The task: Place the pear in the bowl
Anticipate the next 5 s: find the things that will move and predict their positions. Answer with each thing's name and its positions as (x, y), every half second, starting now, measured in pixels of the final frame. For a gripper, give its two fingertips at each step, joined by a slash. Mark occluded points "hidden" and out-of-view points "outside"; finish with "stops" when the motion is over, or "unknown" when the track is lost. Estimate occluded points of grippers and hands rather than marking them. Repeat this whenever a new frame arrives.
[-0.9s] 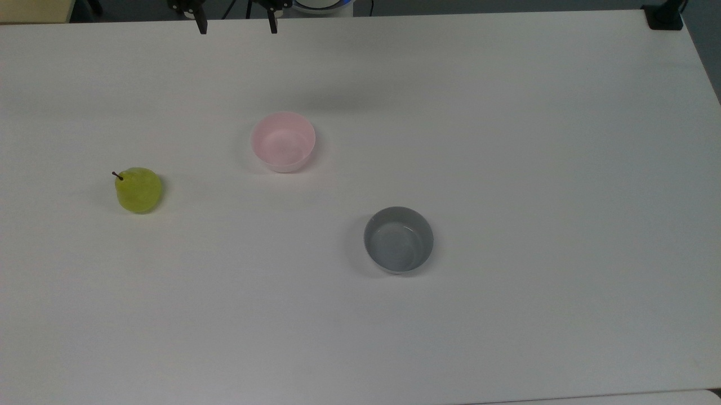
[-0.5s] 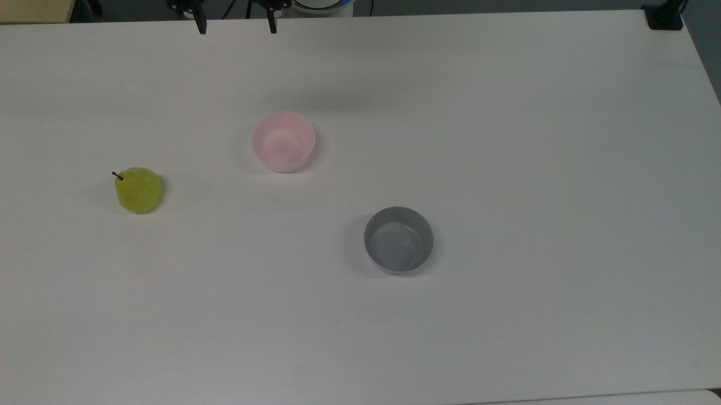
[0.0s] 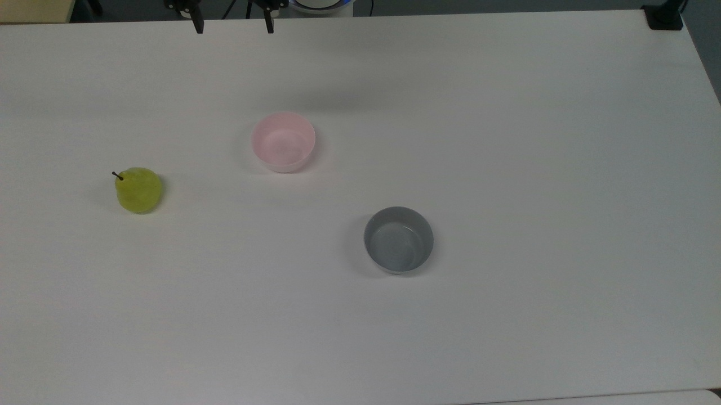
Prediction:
green pear: (139, 190) (139, 190) (139, 190) (139, 190) (139, 190) (139, 190) (137, 191) (136, 187) (131, 131) (148, 66) (208, 45)
black robot gripper: (199, 32)/(270, 32) (176, 35)/(246, 22) (99, 47)/(170, 37) (69, 92)/(137, 83) (81, 145)/(143, 144) (94, 172)/(153, 172) (109, 187)/(151, 187) (113, 186)/(149, 186) (105, 130)/(145, 129) (120, 64)/(163, 61) (182, 43)/(225, 39)

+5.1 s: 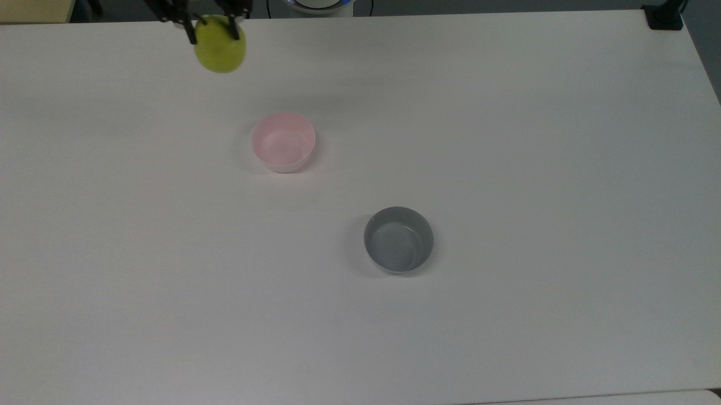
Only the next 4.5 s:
green pear: (220, 45) (262, 93) (280, 123) (285, 136) stops
black robot gripper: (194, 43)/(237, 38) (242, 95)/(278, 89) (262, 125)/(295, 118) (269, 140)/(301, 133) (261, 144)/(304, 135) (235, 116)/(292, 106) (205, 66)/(270, 61) (182, 24)/(253, 24) (195, 28)/(267, 26) (206, 35)/(277, 33)

